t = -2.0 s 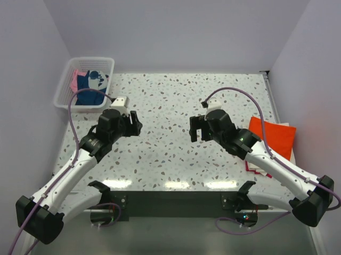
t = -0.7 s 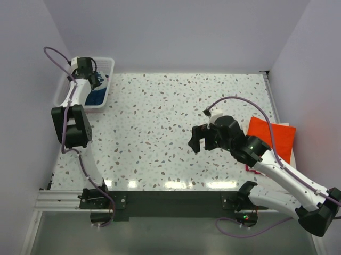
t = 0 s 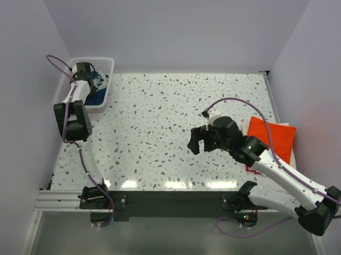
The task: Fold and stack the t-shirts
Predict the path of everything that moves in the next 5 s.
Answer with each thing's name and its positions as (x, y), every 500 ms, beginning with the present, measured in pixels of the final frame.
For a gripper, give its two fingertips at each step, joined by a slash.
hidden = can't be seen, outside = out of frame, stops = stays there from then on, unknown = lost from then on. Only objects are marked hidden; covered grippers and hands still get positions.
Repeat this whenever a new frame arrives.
navy blue t-shirt with cartoon print: (92, 88) (92, 86) (92, 68) (114, 86) (139, 108) (158, 125) (158, 125) (160, 123) (166, 116) (171, 107) (173, 74)
robot's left gripper: (89, 94)/(90, 94) (84, 75)/(84, 75) (81, 33)/(81, 33) (120, 21)/(120, 21) (130, 112)/(139, 109) (129, 147)/(136, 144) (130, 153)/(138, 149) (135, 148)/(135, 148) (126, 116)/(126, 116) (107, 96)/(107, 96) (121, 65)/(121, 65)
robot's right gripper: (188, 145)/(204, 139) (188, 145)/(204, 139) (188, 145)/(204, 139) (192, 141)/(209, 136) (195, 144)/(213, 141) (190, 140)/(208, 139) (195, 118)/(210, 123) (201, 116)/(202, 117) (218, 101)/(218, 101) (248, 82)/(248, 82) (232, 64)/(232, 64)

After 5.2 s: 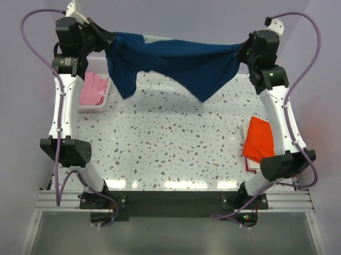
navy blue t-shirt with cartoon print: (173, 62) (171, 91) (180, 102) (180, 102) (180, 102) (179, 103) stops
robot's left gripper: (113, 34)/(113, 34) (113, 77)/(120, 71) (130, 129)/(136, 125) (139, 139)/(145, 135) (139, 130)/(139, 130) (126, 118)/(126, 118) (126, 109)/(134, 106) (127, 137)/(134, 134) (134, 135)/(140, 132) (137, 130)/(137, 130) (132, 117)/(139, 115)
robot's right gripper: (240, 47)/(240, 47) (224, 90)/(235, 96) (215, 117)/(227, 123) (179, 135)/(190, 136) (175, 133)/(178, 133) (174, 130)/(174, 130) (171, 127)/(180, 127) (170, 136)/(179, 136) (152, 145)/(161, 141) (161, 143)/(161, 143) (160, 130)/(164, 128)

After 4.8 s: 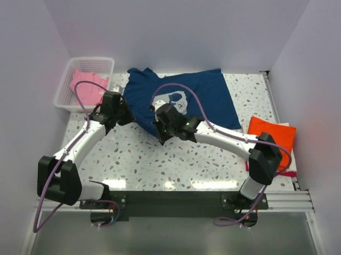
navy blue t-shirt with cartoon print: (178, 104) (177, 107) (177, 107) (177, 107) (177, 107) (175, 109) (171, 111) (171, 111) (171, 111) (165, 113) (164, 114)
robot's left gripper: (135, 118)/(135, 118) (133, 130)/(140, 127) (137, 149)/(142, 147) (144, 151)/(150, 149) (146, 148)/(146, 148) (136, 155)/(136, 155) (130, 160)/(130, 159) (126, 142)/(131, 140) (130, 140)/(131, 138) (116, 135)/(117, 134) (116, 131)/(121, 127)
robot's right gripper: (158, 135)/(158, 135) (166, 141)/(172, 139) (158, 147)/(163, 145) (163, 140)/(168, 138) (166, 138)/(171, 136) (172, 146)/(177, 144) (184, 141)/(190, 140) (203, 132)/(210, 132) (203, 133)/(212, 134) (208, 133)/(219, 135) (220, 135)/(228, 138)

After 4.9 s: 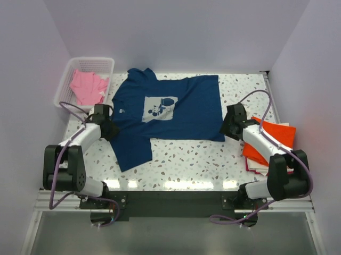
navy blue t-shirt with cartoon print: (164, 114) (164, 114) (164, 114) (164, 114) (164, 114) (166, 113) (167, 112) (168, 111) (168, 109) (168, 107) (168, 106)
robot's left gripper: (113, 136)/(117, 132) (122, 149)/(128, 145) (119, 163)/(126, 158) (117, 167)/(124, 162) (123, 158)/(123, 158) (121, 149)/(121, 149) (118, 153)/(118, 153) (127, 124)/(127, 124) (127, 104)/(127, 104) (130, 97)/(130, 97) (128, 91)/(128, 91)
robot's right gripper: (222, 132)/(230, 135) (219, 138)/(225, 141) (222, 139)/(222, 139) (222, 138)/(222, 138) (222, 138)/(222, 138) (227, 140)/(227, 140) (231, 145)/(231, 145) (226, 130)/(226, 130) (224, 118)/(224, 118) (228, 117)/(228, 117) (229, 115)/(229, 115)

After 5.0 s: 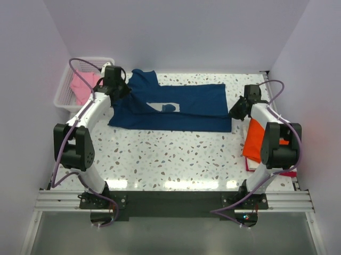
navy blue t-shirt with cartoon print: (168, 106) (168, 106) (168, 106) (168, 106) (168, 106) (168, 106) (168, 106) (168, 106) (168, 106) (167, 107) (167, 121)
robot's left gripper: (128, 91)/(128, 91) (126, 92)/(126, 92) (126, 94)/(126, 94) (123, 96)/(129, 91) (115, 120)/(120, 116) (113, 126)/(118, 121) (111, 130)/(116, 125) (112, 128)/(113, 126) (113, 126)/(113, 126) (110, 127)/(110, 127) (105, 138)/(105, 138)
robot's right gripper: (230, 115)/(230, 115) (227, 115)/(227, 115) (225, 113)/(226, 114) (223, 106)/(231, 112) (222, 122)/(229, 127) (224, 128)/(230, 132) (224, 129)/(230, 133) (224, 128)/(230, 132) (224, 126)/(230, 130) (228, 129)/(228, 129) (234, 144)/(234, 144)

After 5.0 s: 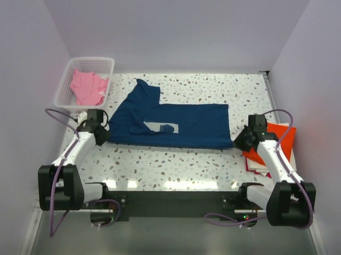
navy blue t-shirt with cartoon print: (167, 122) (166, 133) stops
robot's left gripper: (104, 139)/(104, 139) (97, 153)/(105, 142) (100, 130)/(113, 121) (100, 121)/(115, 116) (94, 122)/(109, 116) (93, 124)/(109, 117) stops
robot's right gripper: (234, 145)/(234, 145) (231, 153)/(237, 158) (211, 139)/(222, 142) (158, 129)/(167, 127) (131, 141)/(136, 138) (127, 138)/(133, 135) (128, 140)/(131, 138) (131, 138)/(131, 138) (138, 128)/(138, 128) (148, 125)/(148, 124) (152, 120)/(152, 120)

